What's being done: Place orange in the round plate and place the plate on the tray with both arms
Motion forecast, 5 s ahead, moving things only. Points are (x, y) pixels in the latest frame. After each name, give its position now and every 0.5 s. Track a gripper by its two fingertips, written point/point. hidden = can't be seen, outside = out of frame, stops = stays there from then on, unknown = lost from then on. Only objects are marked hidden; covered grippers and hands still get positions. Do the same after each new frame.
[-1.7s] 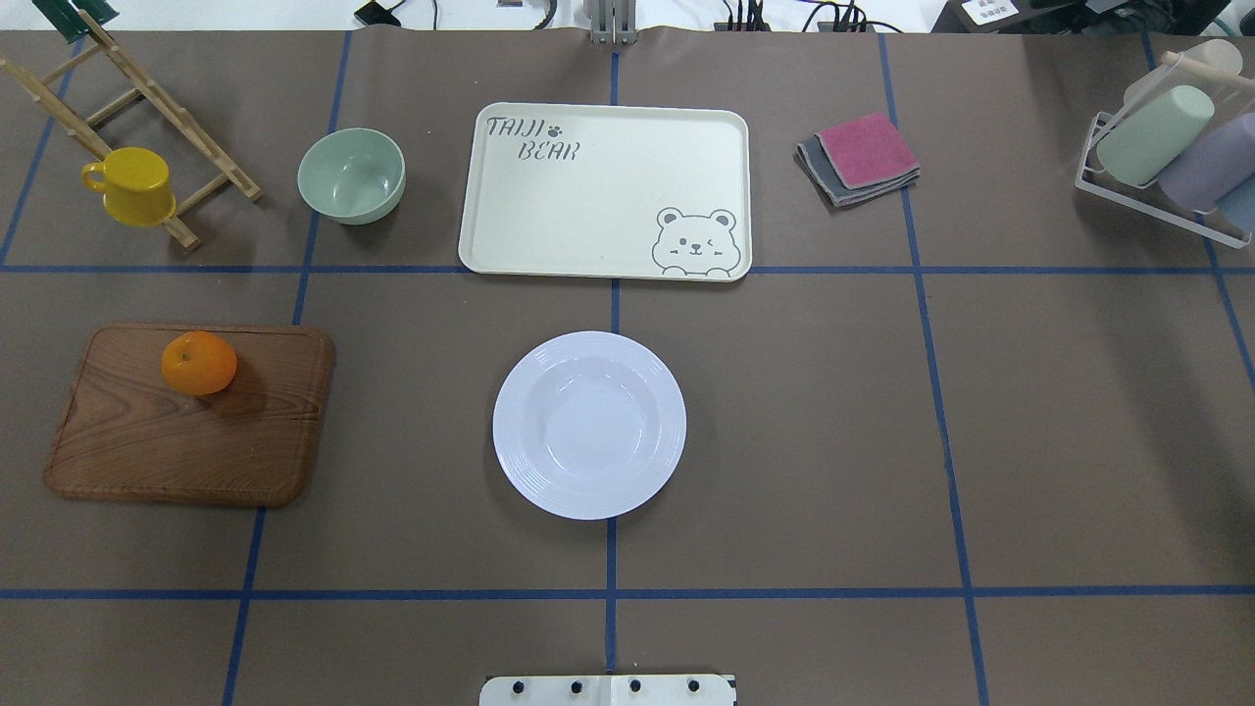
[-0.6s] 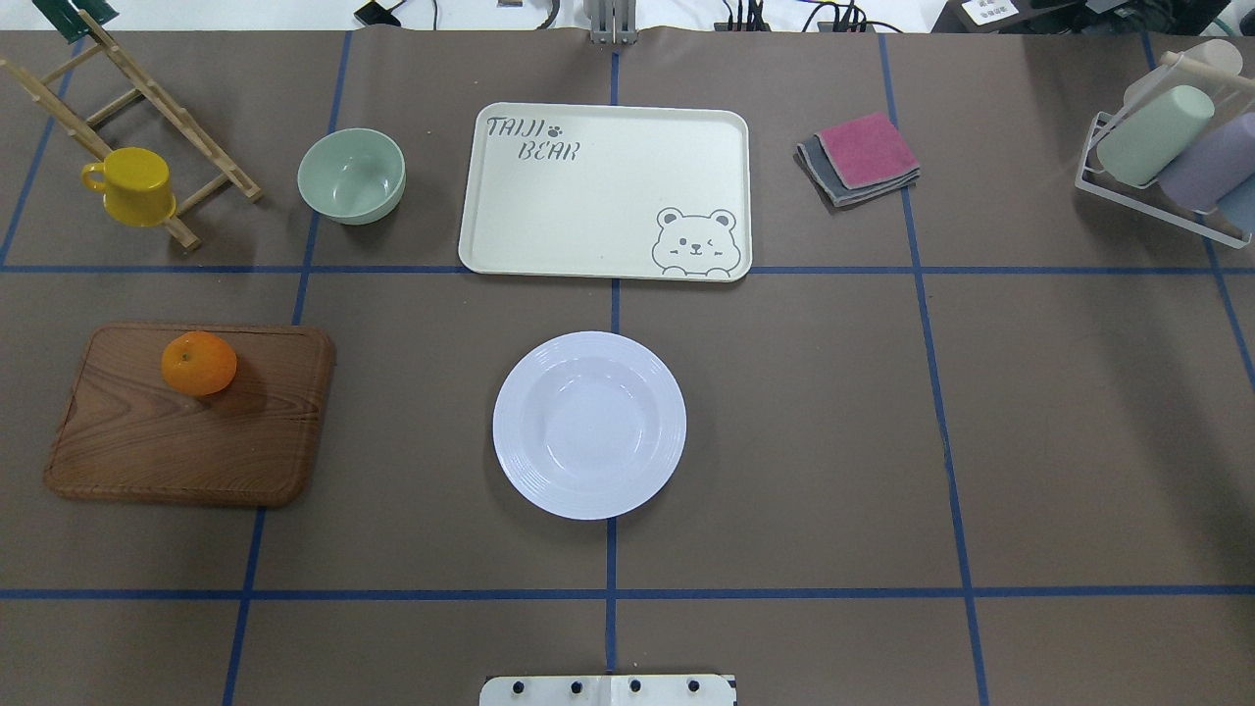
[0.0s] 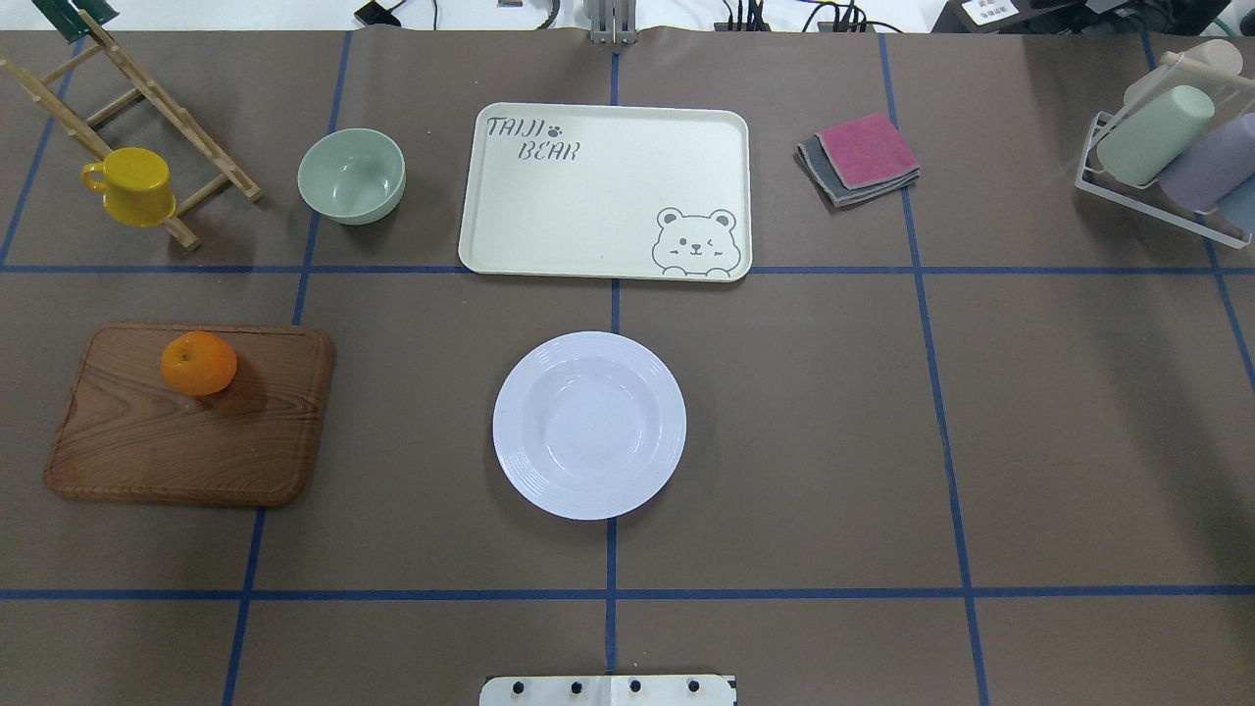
orange: (200, 363) (200, 363) (200, 363) (200, 363) (200, 363) (204, 363) (224, 362) (244, 361) (364, 365) (505, 393) (575, 427)
robot's left gripper: outside outside (4, 278)/(76, 292) (143, 327)/(213, 342) (145, 335)/(216, 354) (147, 350)/(216, 369) (164, 359)/(232, 380) (200, 362)/(252, 378) (334, 350)/(387, 359) (487, 401)/(548, 401) (552, 435)/(612, 438)
robot's right gripper: outside outside outside outside outside outside outside outside outside (1225, 322)/outside (1079, 350)/(1126, 323)

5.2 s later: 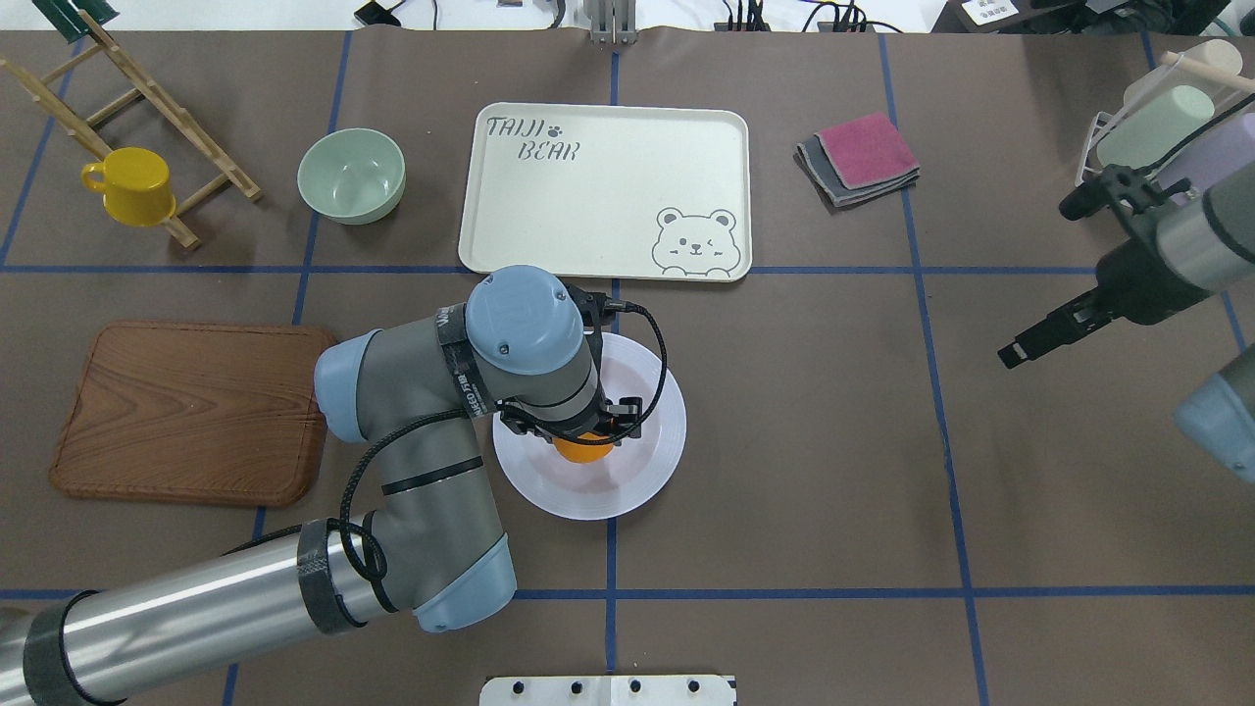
orange: (584, 431) (577, 423) (578, 421) (578, 420) (578, 420) (578, 420) (578, 420) (577, 418) (553, 396) (538, 350) (549, 263)
white round plate: (588, 426) (588, 426) (588, 426) (588, 426) (588, 426) (588, 426) (588, 425) (586, 424) (571, 407) (562, 366) (571, 280)
robot's left gripper: (556, 435)/(615, 438) (553, 426)/(614, 430) (545, 405)/(618, 409) (498, 345)/(572, 352) (344, 265)/(417, 283) (292, 245)/(365, 263) (287, 245)/(361, 264) (286, 245)/(359, 264) (285, 244)/(359, 263) (209, 213)/(284, 231) (107, 213)/(181, 235)
robot's right gripper: (1004, 364)/(1052, 338) (887, 370)/(942, 354) (788, 352)/(854, 359) (745, 341)/(803, 371) (706, 404)/(754, 436) (685, 460)/(718, 488) (661, 433)/(690, 459) (644, 403)/(670, 426) (648, 404)/(653, 408) (640, 346)/(641, 348) (656, 235)/(657, 237)

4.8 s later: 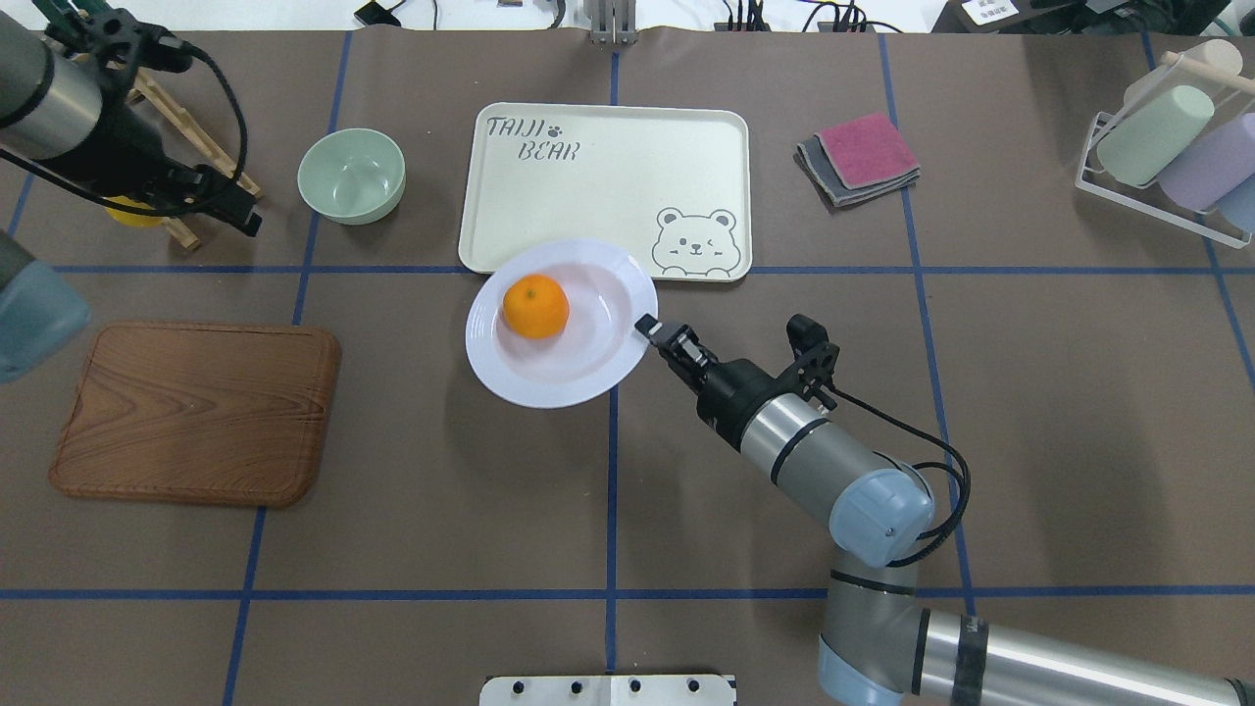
orange: (535, 306) (572, 187) (586, 166) (596, 161) stops
white round plate: (561, 324) (589, 203) (595, 182) stops
robot's left gripper: (135, 209)/(208, 231) (81, 222)/(157, 246) (77, 225)/(152, 249) (76, 226)/(151, 250) (64, 232)/(137, 260) outside/(38, 262) outside outside outside outside outside
robot's right gripper: (654, 270)/(655, 272) (659, 197)/(660, 200) (664, 184)/(665, 199) (664, 212)/(674, 270) (719, 256)/(761, 298) (912, 244)/(971, 243) (1171, 216)/(1231, 191) outside outside outside outside

